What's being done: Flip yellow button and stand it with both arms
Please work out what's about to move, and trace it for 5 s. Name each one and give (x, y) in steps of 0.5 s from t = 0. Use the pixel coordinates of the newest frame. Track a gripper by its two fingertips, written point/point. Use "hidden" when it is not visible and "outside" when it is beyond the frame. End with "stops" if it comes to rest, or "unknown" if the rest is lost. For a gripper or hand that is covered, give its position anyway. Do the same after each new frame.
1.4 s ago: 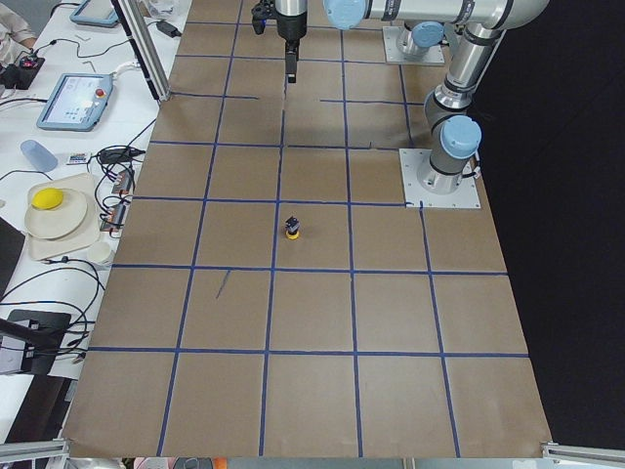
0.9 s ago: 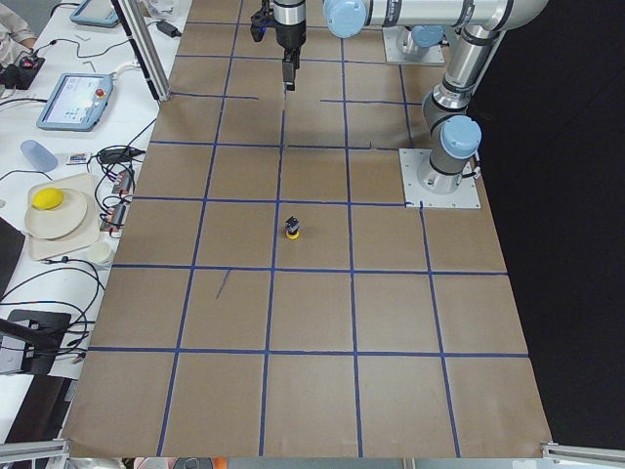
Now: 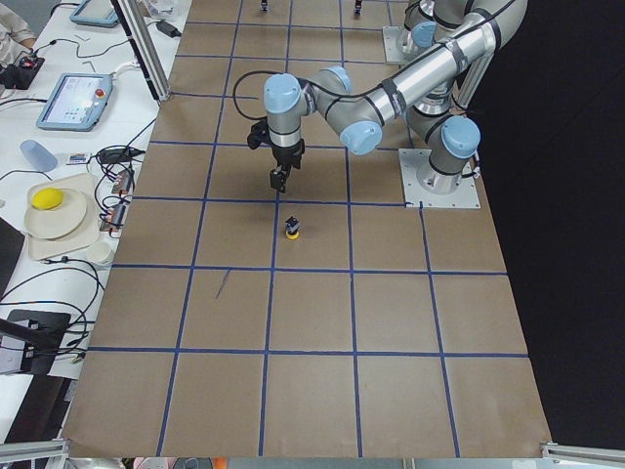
yellow push button with black body: (292, 228) (292, 228) (292, 228) (290, 226) (287, 223) (285, 198) (286, 145) hidden hidden hidden hidden
gripper: (277, 191)/(282, 188) (279, 210)/(288, 204) (281, 228)/(293, 220) (281, 230)/(292, 222) (280, 224)/(289, 219) (280, 199)/(287, 195) (279, 149)/(286, 145) (293, 95)/(299, 92) (307, 40)/(311, 39) (310, 23)/(314, 23) (310, 22)/(314, 22)

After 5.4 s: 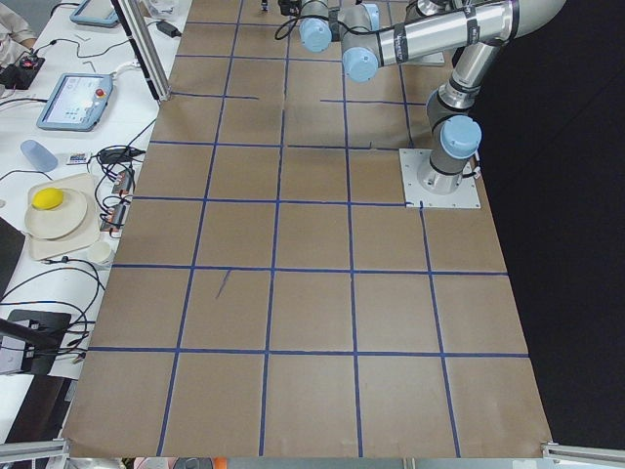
gripper: (310, 20)/(314, 20) (310, 20)/(314, 20) (310, 20)/(314, 20) (308, 19)/(316, 19) (306, 19)/(319, 19) (298, 25)/(311, 25) (287, 34)/(298, 33) (281, 57)/(288, 54) (277, 86)/(278, 80) (279, 92)/(278, 86) (282, 89)/(281, 83)

